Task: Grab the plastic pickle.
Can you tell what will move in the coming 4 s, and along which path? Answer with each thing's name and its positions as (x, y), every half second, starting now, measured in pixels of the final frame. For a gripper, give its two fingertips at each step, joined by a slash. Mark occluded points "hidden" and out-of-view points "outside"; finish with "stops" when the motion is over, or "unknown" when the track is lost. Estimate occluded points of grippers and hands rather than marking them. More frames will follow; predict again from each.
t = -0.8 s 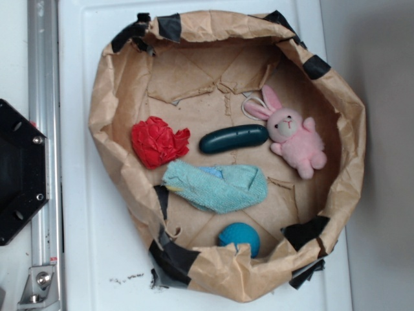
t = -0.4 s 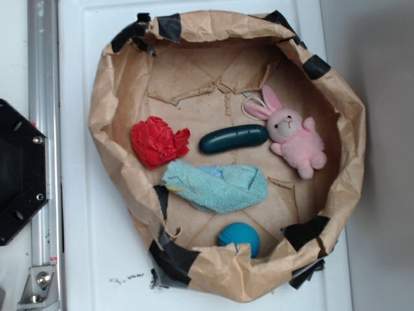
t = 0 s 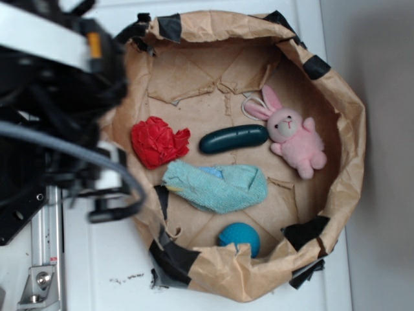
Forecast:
dark green plastic pickle: (234, 139) hidden hidden hidden (232, 140) (231, 142) (236, 138) (230, 127) (223, 117)
black robot gripper: (107, 165)/(107, 94) (193, 171)/(197, 105) (229, 175)/(234, 111) (235, 184)/(241, 125) (228, 169)/(235, 114) (223, 160)/(232, 113) (229, 152)/(237, 124) (227, 142)/(234, 113) (225, 132)/(231, 102)

